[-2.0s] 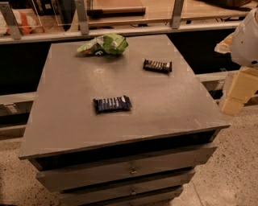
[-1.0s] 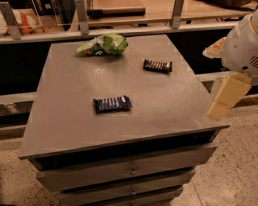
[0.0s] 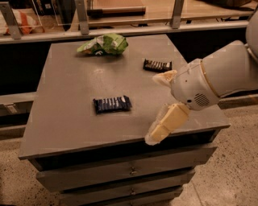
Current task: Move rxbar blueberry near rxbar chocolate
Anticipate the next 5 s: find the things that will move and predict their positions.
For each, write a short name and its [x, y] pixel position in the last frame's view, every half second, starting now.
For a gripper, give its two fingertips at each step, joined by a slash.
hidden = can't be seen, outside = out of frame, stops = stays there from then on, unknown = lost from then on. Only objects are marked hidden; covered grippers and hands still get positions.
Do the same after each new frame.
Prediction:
robot gripper: [150, 141]/[154, 78] [124, 145]/[137, 83] [114, 146]/[131, 83] [112, 144]/[132, 81] [108, 140]/[132, 81] [103, 135]/[131, 81] [100, 132]/[130, 82] [99, 129]/[131, 84] [98, 127]/[132, 86] [98, 121]/[127, 90] [99, 115]/[122, 92]

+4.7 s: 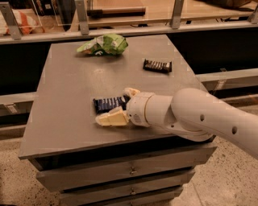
blue rxbar blueberry bar: [112, 105] [109, 106] [108, 105] [108, 103] [117, 103] [154, 104] [184, 103] [203, 99] [211, 91] [209, 86] [201, 81]
robot gripper: [98, 120]/[125, 90] [100, 113]/[120, 93] [101, 109]/[117, 94] [103, 107]/[116, 95] [112, 108]/[123, 96] [147, 111]/[162, 98] [174, 110]/[194, 97] [193, 107]/[216, 93] [202, 99]/[224, 86] [201, 93]/[220, 82] [195, 86]/[211, 77]

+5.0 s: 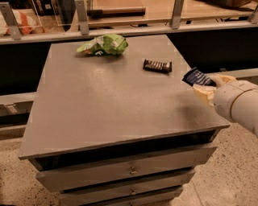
blue rxbar blueberry bar: [201, 81] [202, 83] [200, 86] [194, 86] [185, 81] [177, 76] [170, 75] [166, 76] [165, 78] [164, 80] [164, 81]
robot gripper: [195, 86]/[211, 77] [196, 88]/[212, 78] [193, 90]/[210, 82] [188, 91]/[204, 83] [180, 86]/[195, 79] [171, 81]/[186, 74] [165, 79]/[179, 72] [161, 79]/[175, 73] [159, 80]/[174, 73] [157, 82]/[174, 74] [152, 84]/[187, 69]

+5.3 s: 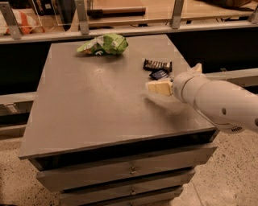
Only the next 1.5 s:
robot gripper: [147, 85]/[200, 65] [154, 76]/[209, 56] [167, 75]/[219, 53] [177, 77]/[226, 53]

